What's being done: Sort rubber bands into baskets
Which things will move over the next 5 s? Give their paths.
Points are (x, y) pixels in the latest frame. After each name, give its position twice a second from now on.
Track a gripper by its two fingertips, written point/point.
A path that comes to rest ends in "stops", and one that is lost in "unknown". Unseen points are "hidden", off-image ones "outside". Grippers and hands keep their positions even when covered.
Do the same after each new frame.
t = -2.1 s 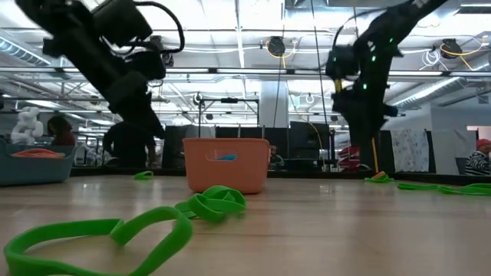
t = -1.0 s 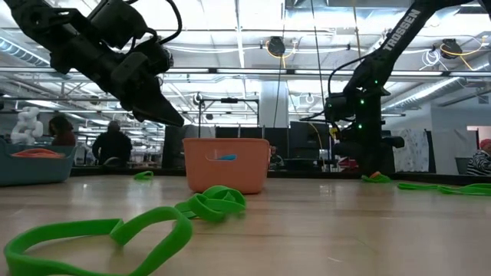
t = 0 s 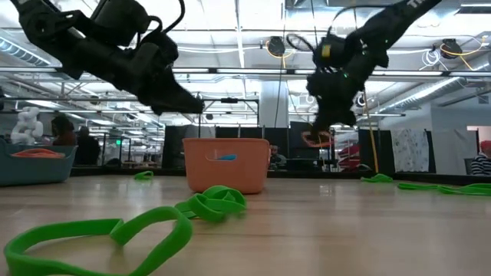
orange rubber band: (318, 139) (295, 103) (285, 87) (285, 86) (286, 86) (286, 85) (284, 83) (282, 82) (255, 112) (123, 115) (56, 124)
robot's left gripper: (202, 111)/(202, 108) (236, 93)/(237, 91) (258, 86)/(257, 87) (258, 83)/(255, 86) (264, 73)/(264, 75) (269, 76)/(268, 78) (269, 78)/(267, 80) (268, 79)/(268, 79) (248, 96)/(248, 96) (121, 107)/(121, 107) (10, 122)/(10, 122)
robot's right gripper: (315, 136)/(315, 136) (283, 93)/(283, 93) (278, 78)/(278, 78) (278, 78)/(278, 78) (278, 77)/(278, 77) (278, 77)/(278, 77) (274, 73)/(274, 73) (274, 73)/(274, 74) (286, 86)/(283, 93) (291, 95)/(288, 101) (292, 96)/(289, 102)

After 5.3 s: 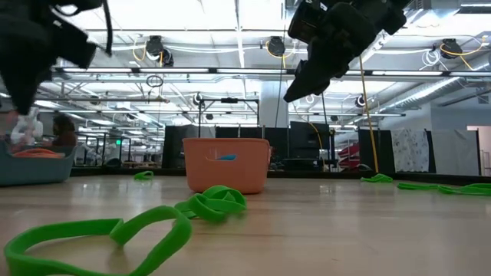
green rubber band: (209, 204) (209, 204) (209, 204) (209, 204) (209, 204) (209, 204) (209, 204) (209, 204) (214, 193) (220, 179) (167, 124)
green rubber band: (218, 202) (218, 202) (218, 202) (218, 202) (218, 202) (218, 202) (218, 202) (218, 202) (222, 198) (228, 194) (232, 194)
robot's left gripper: (20, 115)/(20, 115) (6, 115)/(6, 115) outside outside (6, 106)/outside (157, 65)/(148, 55) (202, 91)/(184, 83) (239, 171)/(231, 175) (240, 199)/(231, 204) (245, 189)/(244, 189) (232, 72)/(232, 72)
robot's right gripper: (290, 94)/(287, 100) (289, 93)/(285, 99) (294, 98)/(291, 104) (298, 101)/(295, 107) (296, 99)/(292, 105) (310, 93)/(305, 102) (340, 77)/(330, 90) (360, 66)/(348, 81) stops

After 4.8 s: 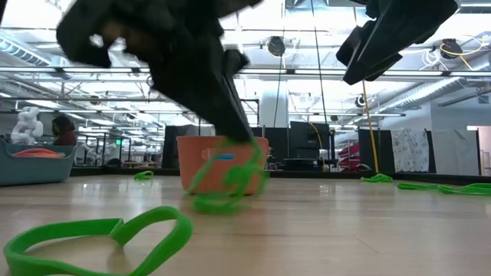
green rubber band: (223, 170) (83, 56) hidden hidden hidden hidden hidden hidden hidden hidden hidden
robot's left gripper: (246, 142)/(246, 142) (177, 3)/(177, 3) outside outside outside (10, 59)/outside (152, 83)/(148, 83) (148, 140)/(148, 140) (201, 151)/(202, 150) (216, 172)/(218, 171) (216, 179)/(217, 179)
robot's right gripper: (362, 68)/(349, 82) (363, 69)/(349, 82) (361, 68)/(348, 81) (361, 68)/(348, 81) (361, 68)/(348, 81) (361, 68)/(348, 81) (351, 78)/(337, 85) (335, 103)/(327, 105) (324, 112)/(318, 113) stops

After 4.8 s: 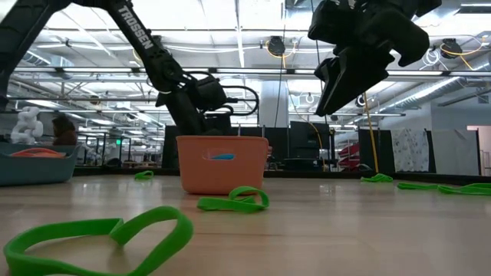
green rubber band: hidden hidden (196, 117) (130, 80) hidden hidden hidden hidden hidden hidden hidden
robot's left gripper: (217, 179)/(218, 179) (213, 181)/(213, 181) (211, 137)/(211, 137) (134, 66)/(134, 66) outside outside outside outside outside (67, 79)/(55, 77) (189, 82)/(183, 82)
robot's right gripper: (327, 113)/(320, 116) (326, 113)/(319, 115) (327, 114)/(320, 116) (327, 114)/(321, 116) (327, 112)/(320, 115) (314, 109)/(306, 110) (306, 113)/(300, 113) (304, 110)/(298, 111) (304, 110)/(298, 111) (326, 125)/(321, 127) (356, 120)/(355, 120)

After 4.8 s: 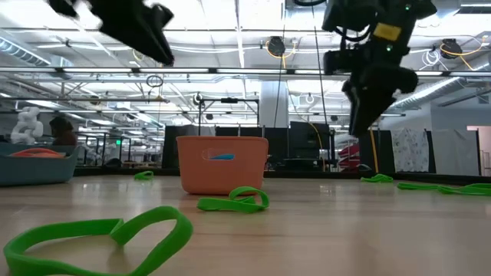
green rubber band: (420, 187) (420, 187) (420, 187) (420, 187) (418, 184) (389, 152) (327, 82) (288, 43) (285, 48) (281, 54) (283, 57)
robot's left gripper: (172, 62)/(165, 62) (210, 64)/(207, 62) (209, 55)/(206, 53) (209, 55)/(206, 53) (209, 55)/(206, 52) (209, 61)/(205, 58) (246, 56)/(243, 53) (280, 55)/(278, 50) (285, 59)/(284, 46) (288, 70)/(289, 59) (288, 65)/(288, 64)
robot's right gripper: (352, 138)/(349, 136) (365, 132)/(369, 132) (395, 140)/(396, 144) (407, 177)/(407, 179) (412, 189)/(412, 190) (374, 151)/(374, 151) (305, 41)/(305, 41) (274, 39)/(274, 39) (273, 46)/(273, 46) (273, 45)/(273, 45) (274, 50)/(274, 50)

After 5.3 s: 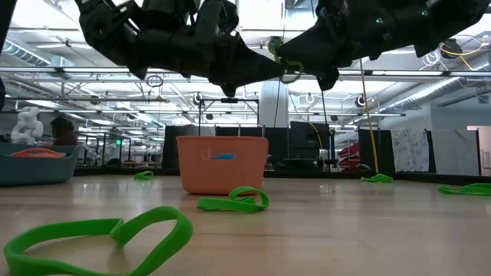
green rubber band: (285, 61) (152, 46) hidden hidden hidden hidden hidden hidden hidden hidden hidden
robot's left gripper: (284, 70)/(284, 70) (159, 58)/(158, 58) outside outside outside outside (123, 111)/(119, 110) (213, 68)/(212, 66) (218, 67)/(217, 65) stops
robot's right gripper: (276, 53)/(276, 61) (300, 51)/(292, 70) (309, 54)/(298, 72) (306, 47)/(294, 63) (307, 48)/(294, 65) (307, 48)/(294, 65) (303, 57)/(294, 71) (342, 147)/(350, 146) (368, 163)/(377, 163) (360, 178)/(369, 178) (360, 183)/(360, 182)

